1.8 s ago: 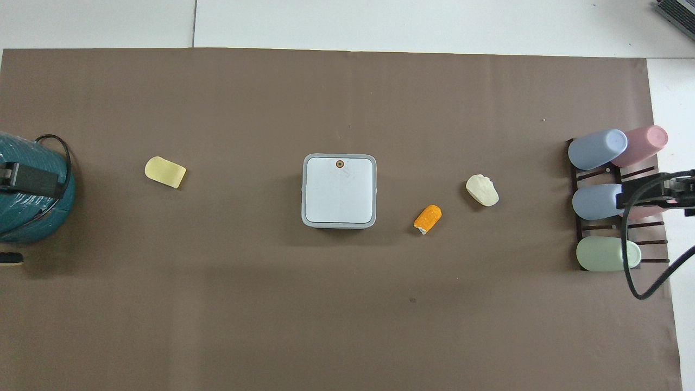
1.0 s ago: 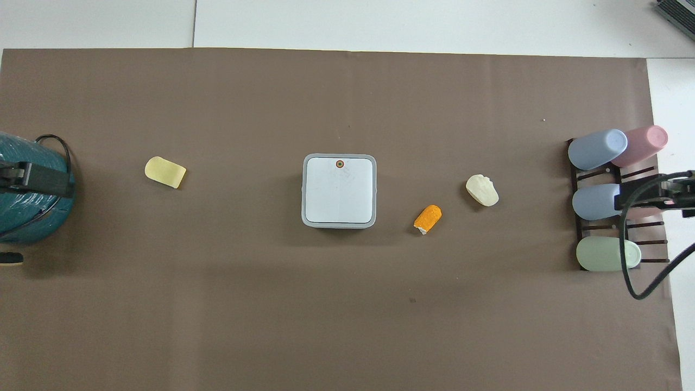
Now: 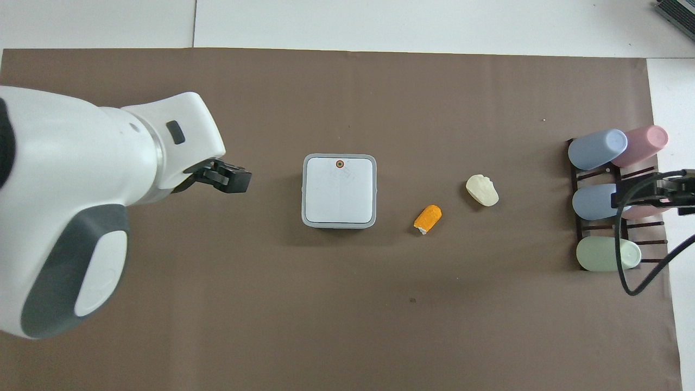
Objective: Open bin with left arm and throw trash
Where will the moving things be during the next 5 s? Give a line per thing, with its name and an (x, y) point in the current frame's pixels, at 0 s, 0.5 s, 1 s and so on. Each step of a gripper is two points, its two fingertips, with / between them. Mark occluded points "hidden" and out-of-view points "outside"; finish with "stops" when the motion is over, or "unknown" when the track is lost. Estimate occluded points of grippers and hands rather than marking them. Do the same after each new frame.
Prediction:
white bin lid: (339, 190) (339, 190) (339, 190) (339, 190) (339, 190) (339, 192) (339, 211) stops
cream crumpled lump: (482, 190) (482, 190) (482, 190) (482, 190) (482, 190) (482, 190) (481, 189) (480, 183) (429, 170) (375, 164) (342, 178)
robot's left gripper: (236, 171)/(184, 151) (324, 168)/(292, 161) (321, 149)/(320, 149) (333, 156)/(332, 156) (338, 158)/(337, 158) (323, 176)/(322, 176) (277, 195)/(276, 195) (233, 175)/(230, 176) (214, 163)/(177, 165) (203, 156)/(162, 158) (197, 162)/(159, 164)
robot's right gripper: (679, 207)/(616, 201) (675, 211)/(613, 205) (637, 201)/(582, 195) (579, 197)/(529, 191) (531, 187)/(487, 184) (510, 174)/(473, 185) (500, 190)/(469, 203) (486, 192)/(478, 194) (452, 170)/(448, 170) (364, 173)/(360, 172) (338, 189)/(335, 188)

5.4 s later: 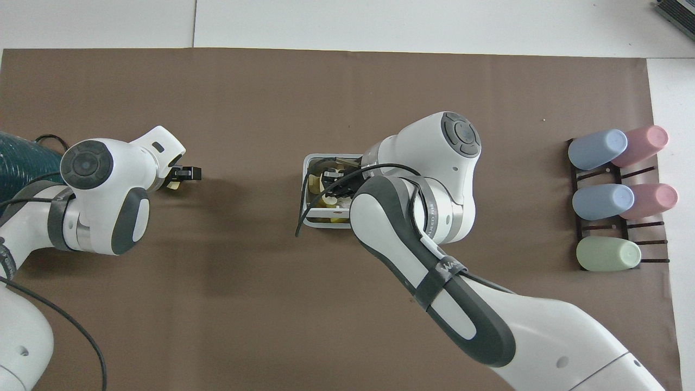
pale yellow scrap: (165, 174) (166, 172) (168, 161) (192, 159) (227, 161) (275, 167) (315, 175) (328, 177) stops
orange scrap: hidden hidden hidden hidden hidden (428, 219) (428, 219) (428, 219) (428, 219) (428, 219) (428, 197)
robot's left gripper: (191, 173)/(154, 173) (173, 172)/(168, 172) (170, 159)/(167, 159) (194, 157)/(191, 156) (227, 156)/(224, 156) (273, 162)/(270, 162) (315, 168)/(312, 168) (352, 180)/(317, 179) (295, 174)/(245, 177) (167, 179)/(112, 178) (99, 167)/(39, 164)
robot's right gripper: (331, 195)/(328, 194) (328, 191)/(325, 190) (334, 190)/(309, 181) (347, 197)/(309, 186) (357, 196)/(316, 188) (452, 160)/(407, 152) (502, 193)/(462, 181) (474, 219)/(438, 202) (451, 223)/(419, 204) (440, 227)/(417, 214) (429, 201)/(417, 192)

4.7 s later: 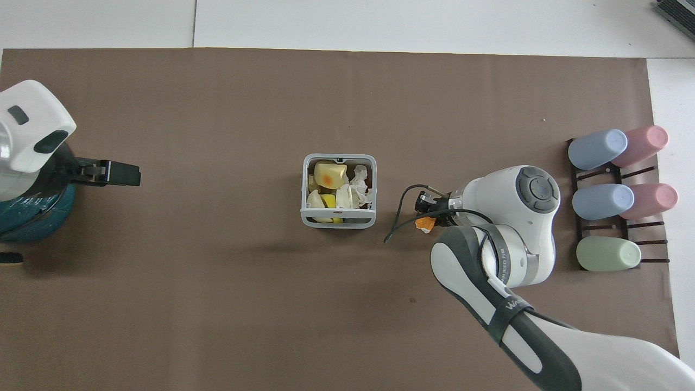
orange scrap: (428, 219) (428, 182) (373, 175) (340, 178) (332, 185) stops
robot's left gripper: (134, 177)/(78, 175) (84, 161)/(19, 156) (79, 156)/(13, 151) (65, 165)/outside (61, 165)/outside (60, 166)/outside (61, 166)/outside (62, 165)/outside stops
robot's right gripper: (432, 221)/(420, 213) (431, 184)/(419, 172) (377, 172)/(366, 157) (351, 180)/(341, 167) (338, 190)/(328, 176) (345, 194)/(328, 172) (350, 191)/(324, 155) (431, 170)/(394, 137) (553, 135)/(501, 124) (670, 152)/(609, 146) outside/(648, 178)

